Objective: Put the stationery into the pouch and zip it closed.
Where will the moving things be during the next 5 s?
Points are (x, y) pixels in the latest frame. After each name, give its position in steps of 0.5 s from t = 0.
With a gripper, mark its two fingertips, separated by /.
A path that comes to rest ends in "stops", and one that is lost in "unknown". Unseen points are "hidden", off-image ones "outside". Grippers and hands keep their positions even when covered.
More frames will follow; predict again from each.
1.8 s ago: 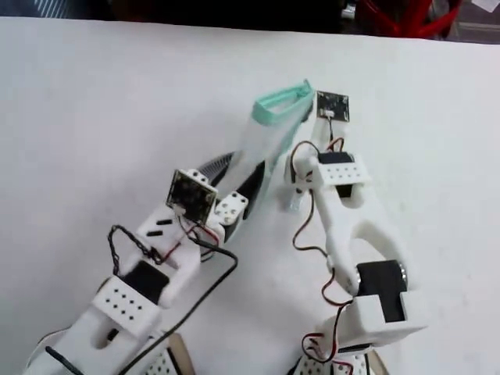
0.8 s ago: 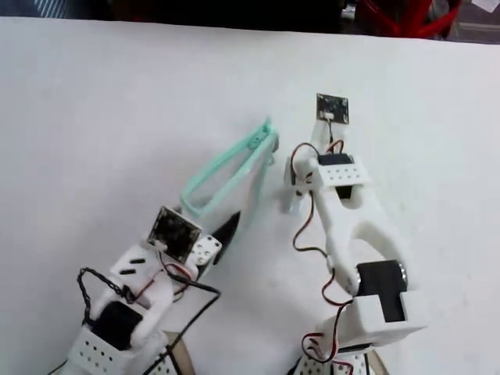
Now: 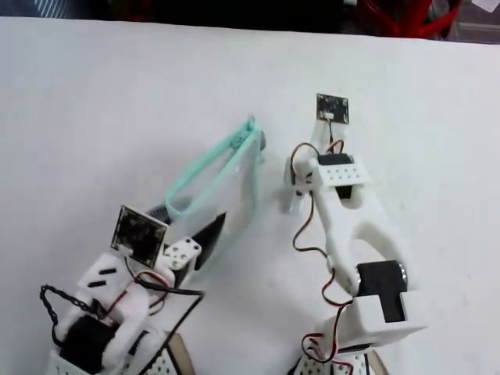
clear pouch with teal zipper: (218, 195) (208, 193) (212, 155) (249, 161) (261, 155) (260, 158) (258, 158) stops
blue and white eraser: (298, 197) (298, 197) (298, 197) (305, 194) (326, 189) (326, 189) (327, 185) (329, 180) (300, 146) (272, 111) (243, 77)
left gripper: (194, 200)/(227, 212) (184, 195)/(207, 202) (190, 164)/(211, 170) (219, 172)/(247, 177) (241, 148)/(259, 156) (243, 158)/(264, 169) (242, 166)/(264, 177) (240, 173)/(264, 184) stops
right gripper: (295, 190)/(308, 193) (295, 190)/(308, 193) (295, 190)/(308, 193) (301, 187)/(314, 191) (323, 183)/(336, 187) (323, 183)/(336, 187) (324, 179)/(337, 184) (325, 174)/(338, 180) (293, 140)/(309, 140) (261, 106)/(279, 99) (229, 72)/(249, 59)

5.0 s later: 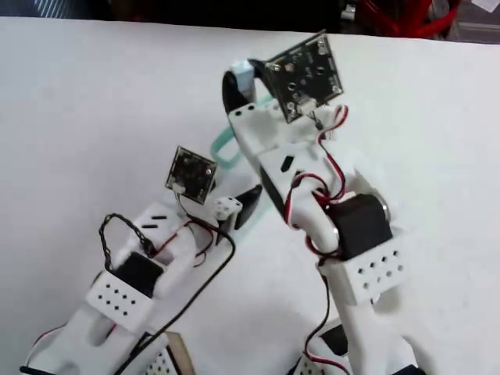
clear pouch with teal zipper: (256, 156) (256, 156) (256, 156) (256, 156) (255, 156) (258, 156) (270, 159) (286, 163) (294, 167) stops
blue and white eraser: (243, 77) (251, 97) (253, 105) (255, 109) hidden hidden hidden hidden (277, 183) stops
left gripper: (240, 173)/(262, 185) (240, 173)/(263, 186) (240, 173)/(263, 186) (240, 173)/(263, 186) (237, 170)/(260, 181) (237, 166)/(260, 176) (249, 174)/(269, 185) (263, 185)/(277, 198) (266, 186)/(280, 200) stops
right gripper: (229, 72)/(249, 59) (237, 92)/(257, 83) (240, 100)/(259, 92) (247, 106)/(279, 95) (275, 93)/(325, 85) (315, 82)/(362, 84) (341, 106)/(377, 113) (374, 124)/(403, 140) (356, 116)/(384, 130) (334, 117)/(362, 129) (327, 127)/(356, 138)

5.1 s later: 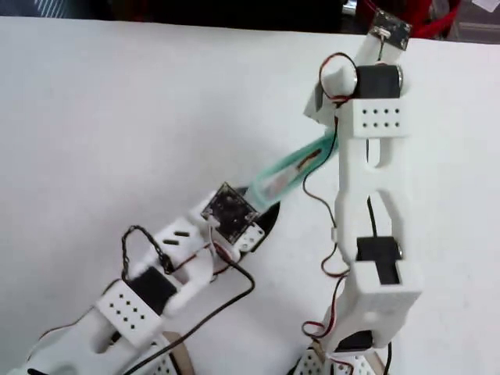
clear pouch with teal zipper: (295, 170) (297, 172) (294, 170) (295, 167) (285, 161) (276, 158) (269, 157) (265, 159) (265, 151) (278, 128) (293, 112)
blue and white eraser: (279, 183) (281, 183) (278, 181) (278, 180) (276, 172) hidden hidden hidden hidden hidden hidden
left gripper: (266, 187)/(280, 201) (267, 186)/(282, 200) (266, 185)/(280, 199) (265, 185)/(280, 198) (258, 181)/(276, 193) (252, 175)/(270, 186) (246, 169)/(265, 180) (242, 167)/(262, 179) (242, 170)/(268, 185) (227, 168)/(268, 190) (208, 159)/(253, 177)
right gripper: (327, 129)/(355, 141) (336, 139)/(364, 152) (327, 133)/(356, 144) (340, 117)/(370, 129) (359, 117)/(392, 129) (301, 129)/(341, 129) (239, 142)/(283, 130) (238, 145)/(275, 134) (260, 143)/(284, 136) (287, 127)/(299, 122) (299, 116)/(307, 106)

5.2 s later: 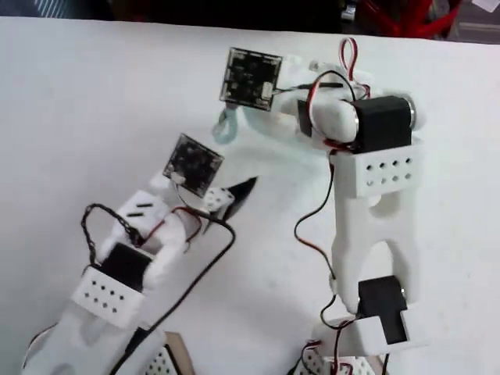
clear pouch with teal zipper: (289, 116) (309, 160) (314, 168) (315, 168) (316, 167) (316, 167) (315, 168) (313, 168) (320, 172) (312, 198) (292, 210)
left gripper: (215, 159)/(258, 177) (248, 156)/(288, 180) (259, 162)/(295, 190) (261, 167)/(288, 188) (263, 172)/(280, 186) (259, 176)/(276, 190) (247, 179)/(276, 204) (235, 183)/(276, 218) (187, 176)/(243, 211) (165, 170)/(222, 205) (194, 167)/(239, 213)
right gripper: (298, 116)/(305, 105) (319, 161)/(321, 150) (327, 168)/(327, 157) (317, 168)/(318, 157) (307, 167)/(308, 156) (300, 164)/(303, 153) (299, 157)/(304, 145) (298, 150)/(305, 138) (299, 154)/(308, 140) (282, 189)/(290, 173) (264, 218)/(266, 197)

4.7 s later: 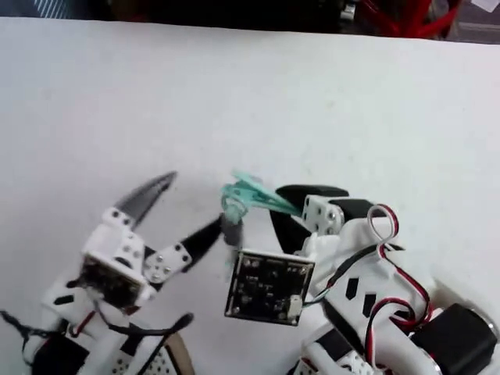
clear pouch with teal zipper: (301, 213) (286, 208) (281, 196) (279, 182) (293, 162) (306, 142) (306, 129) (302, 124) (289, 115) (285, 113) (285, 113)
left gripper: (177, 172)/(230, 211) (205, 163)/(245, 215) (223, 175)/(251, 206) (240, 180)/(258, 195) (254, 164)/(271, 178) (269, 147)/(284, 161) (270, 137)/(283, 150) (268, 132)/(279, 145) (262, 131)/(273, 141) stops
right gripper: (270, 208)/(276, 190) (259, 225)/(260, 202) (252, 212)/(251, 189) (251, 196)/(248, 174) (272, 171)/(272, 152) (293, 145)/(296, 130) (296, 129)/(305, 112) (292, 122)/(312, 96) (349, 97)/(395, 86) (305, 145)/(349, 129) (283, 167)/(323, 147)

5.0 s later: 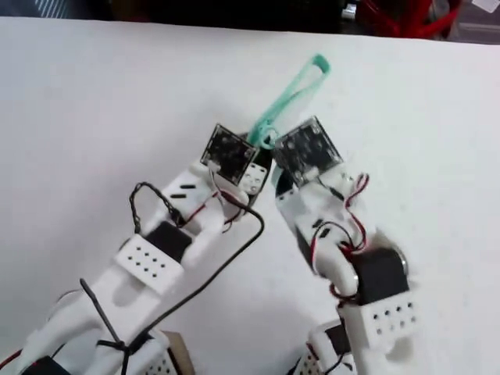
clear pouch with teal zipper: (285, 113) (283, 112) (282, 112) (281, 111) (280, 110) (278, 109) (278, 110) (285, 117) (281, 112) (280, 109) (275, 111)
left gripper: (260, 131)/(271, 140) (259, 130)/(270, 139) (257, 131)/(268, 140) (257, 131)/(268, 139) (256, 130)/(267, 139) (255, 129)/(266, 138) (257, 128)/(269, 137) (266, 129)/(280, 139) (255, 127)/(270, 132) (255, 126)/(269, 130) (245, 126)/(259, 130)
right gripper: (283, 167)/(323, 147) (263, 144)/(305, 118) (261, 155)/(310, 119) (262, 147)/(300, 118) (263, 140)/(290, 117) (263, 133)/(279, 118) (271, 126)/(279, 117) (289, 117)/(298, 109) (289, 113)/(298, 105) (287, 92)/(296, 84) (293, 72)/(302, 64)

